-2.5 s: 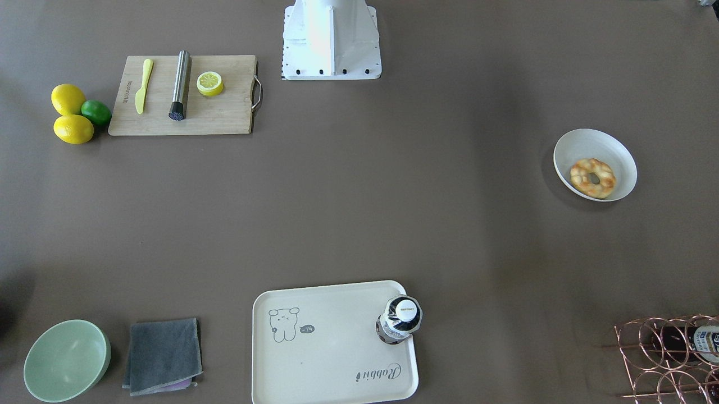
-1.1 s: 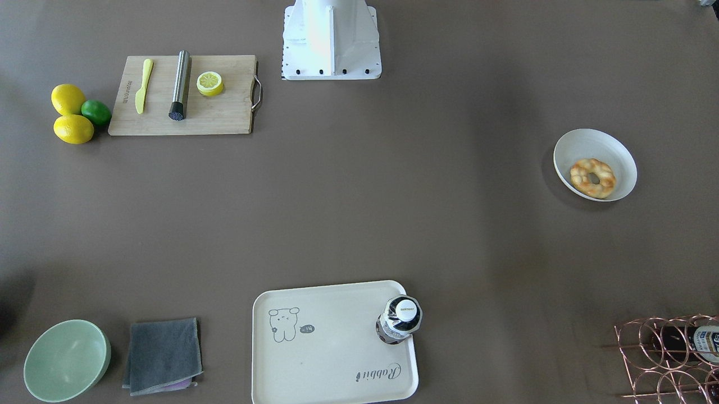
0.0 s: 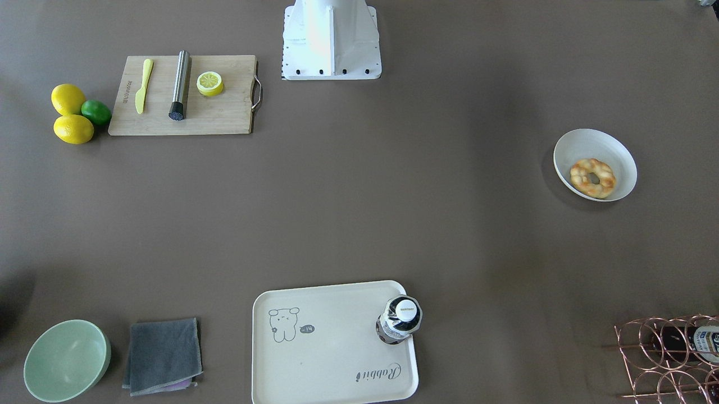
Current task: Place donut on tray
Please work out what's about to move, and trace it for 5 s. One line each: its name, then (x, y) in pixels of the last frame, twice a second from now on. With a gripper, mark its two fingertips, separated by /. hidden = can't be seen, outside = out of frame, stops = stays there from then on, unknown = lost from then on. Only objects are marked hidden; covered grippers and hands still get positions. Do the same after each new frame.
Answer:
robot's left gripper: outside outside outside outside outside outside outside/(683, 143) (671, 158)/(641, 153) (658, 164)/(626, 160) (650, 166)/(622, 163) (640, 169)/(624, 167)

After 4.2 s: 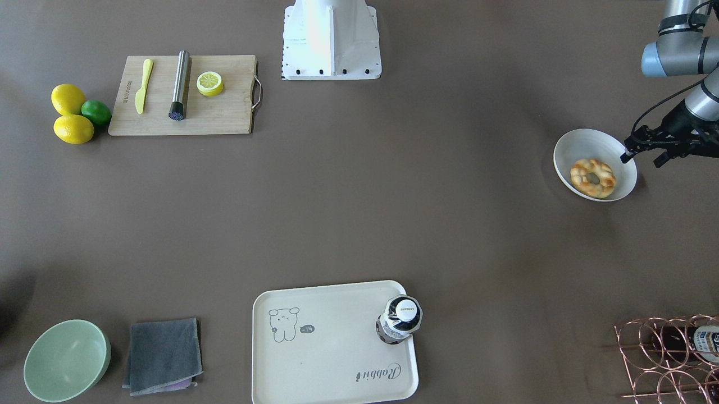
white plate: (595, 165) (595, 165) (588, 163) (576, 161) (564, 159) (512, 162) (447, 166) (392, 166) (341, 165) (328, 165) (323, 164)
golden twisted donut: (593, 177) (593, 177) (585, 177) (573, 175) (561, 174) (509, 178) (446, 183) (392, 184) (344, 182) (331, 181) (327, 181)
robot's left gripper: (655, 165)/(623, 161) (645, 168)/(623, 165) (631, 170)/(628, 169) (624, 159)/(623, 159) (614, 153)/(612, 153) (567, 170)/(566, 170) (503, 167)/(502, 167) (417, 160)/(416, 160) (380, 158)/(379, 158) (370, 156)/(368, 156) (367, 155)/(366, 155)
robot's right gripper: outside outside outside outside outside (43, 183)/outside (158, 184)/(112, 202) (250, 168)/(209, 182) (276, 159)/(237, 170) (285, 158)/(246, 165) (283, 161)/(250, 167)

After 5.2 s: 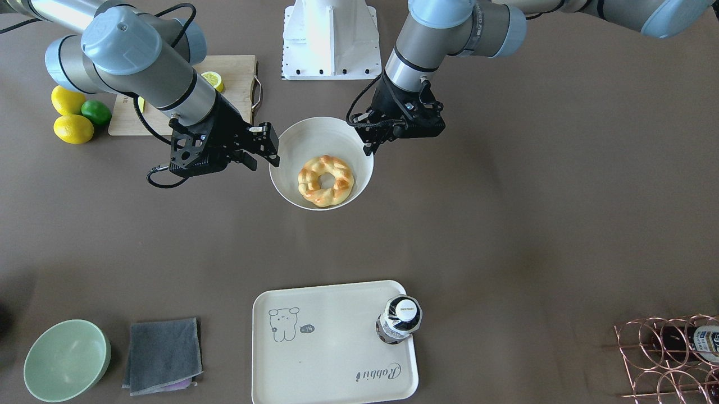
white plate: (321, 164) (318, 162) (315, 161) (314, 160) (314, 159) (315, 160) (318, 163) (318, 168) (305, 182) (292, 196) (293, 259)
golden twisted donut: (326, 181) (323, 179) (319, 177) (318, 176) (317, 176) (320, 177) (325, 180) (329, 185) (315, 198) (301, 213) (298, 278)
robot's left gripper: (368, 155)/(367, 155) (365, 154)/(364, 154) (362, 152)/(361, 152) (363, 152)/(361, 152) (361, 150)/(360, 150) (361, 150)/(360, 150) (363, 150)/(360, 150) (376, 148)/(350, 149) (385, 147)/(347, 149) (392, 151)/(354, 153) (428, 163)/(389, 165)
robot's right gripper: (279, 163)/(257, 168) (274, 166)/(265, 167) (277, 166)/(263, 169) (282, 166)/(251, 171) (282, 168)/(247, 173) (273, 172)/(264, 173) (273, 170)/(271, 170) (273, 170)/(272, 170) (265, 178)/(263, 178) (246, 193)/(245, 193) (236, 242)/(235, 242)

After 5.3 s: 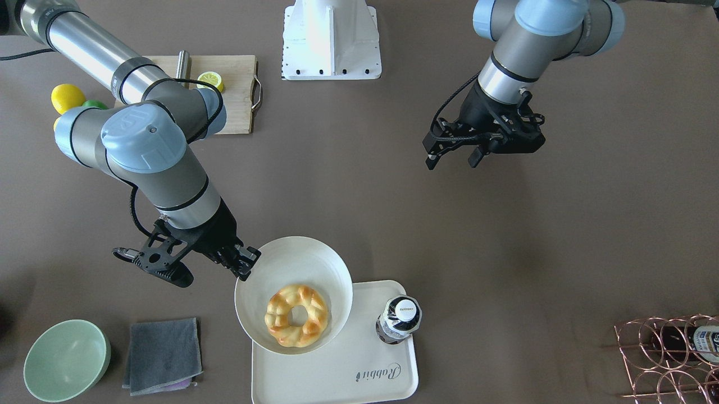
white plate: (293, 295) (303, 319) (313, 342) (315, 346) stops
golden twisted donut: (297, 315) (306, 338) (316, 361) (316, 365) stops
robot's left gripper: (468, 167)/(429, 168) (529, 172)/(489, 173) (542, 174)/(503, 176) (611, 170)/(569, 171) outside/(695, 160) outside outside outside outside outside outside
robot's right gripper: (246, 277)/(244, 276) (250, 327)/(248, 327) (268, 329)/(266, 328) (274, 326)/(272, 325) (270, 332)/(266, 331) (289, 331)/(257, 320) (238, 258)/(199, 247) (99, 220)/(50, 215) outside outside outside

